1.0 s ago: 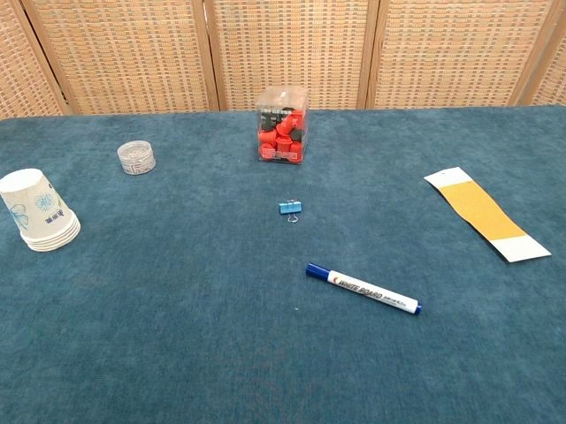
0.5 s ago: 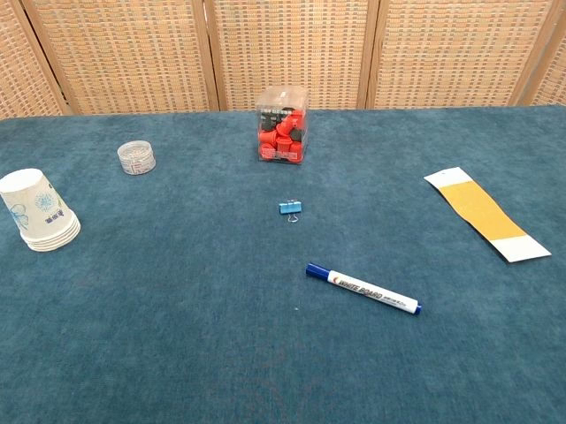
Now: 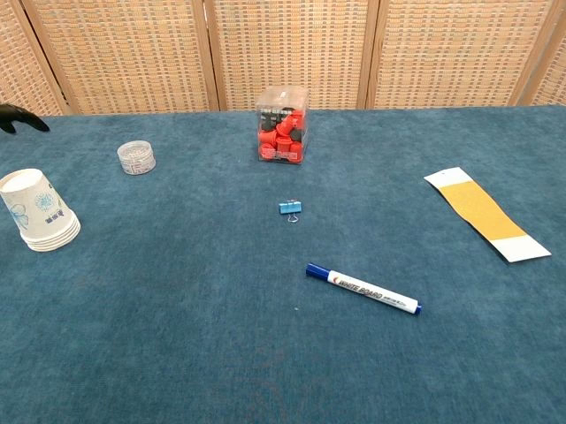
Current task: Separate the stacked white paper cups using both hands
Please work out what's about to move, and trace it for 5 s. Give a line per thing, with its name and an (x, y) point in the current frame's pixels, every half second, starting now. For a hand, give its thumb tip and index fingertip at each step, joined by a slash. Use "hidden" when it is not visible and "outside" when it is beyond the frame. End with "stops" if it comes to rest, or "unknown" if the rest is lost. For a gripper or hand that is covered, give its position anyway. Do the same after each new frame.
single white paper cup: (37, 207) (37, 207) (37, 196) (72, 147) (159, 108) (294, 120) (358, 128) (372, 131) (372, 131) (373, 131) (352, 128)
stack of white paper cups: (42, 215) (42, 215) (44, 205) (84, 154) (174, 111) (309, 122) (375, 131) (389, 133) (388, 130) (390, 128) (430, 123)
left robot hand: (0, 190)/(49, 130) (19, 216)/(60, 165) (21, 207)/(42, 169) (58, 157)/(67, 118) (144, 112)/(141, 80) (281, 121)/(265, 96) (348, 127)/(328, 102) (363, 131)/(342, 108) (363, 134)/(343, 113) (364, 137)/(347, 115) (341, 135)/(326, 115)
right robot hand: outside outside outside outside outside outside (493, 129)/(461, 70) (431, 131)/(404, 85) (425, 120)/(403, 91) (421, 113)/(405, 100) (444, 99)/(429, 96)

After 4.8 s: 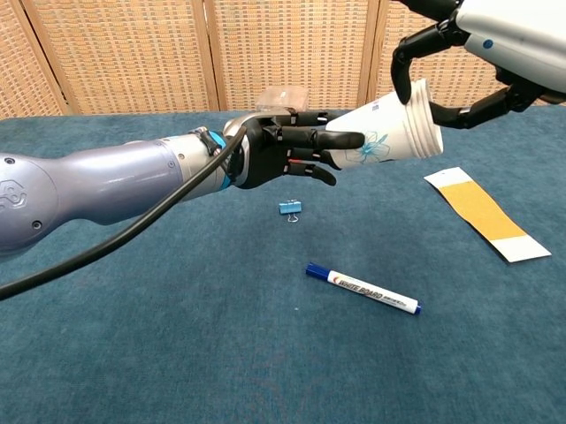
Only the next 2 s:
single white paper cup: (375, 132) (318, 122) (213, 133) (101, 168) (77, 194)
stack of white paper cups: (393, 126) (486, 118) (522, 157) (537, 209) (531, 225)
left robot hand: (364, 140)/(352, 117) (306, 129)/(287, 111) (201, 141)/(199, 111) (88, 177)/(105, 144) (56, 197)/(100, 140)
right robot hand: (419, 107)/(405, 103) (482, 87)/(466, 85) (525, 132)/(510, 132) (525, 190)/(514, 192) (537, 210)/(450, 186)

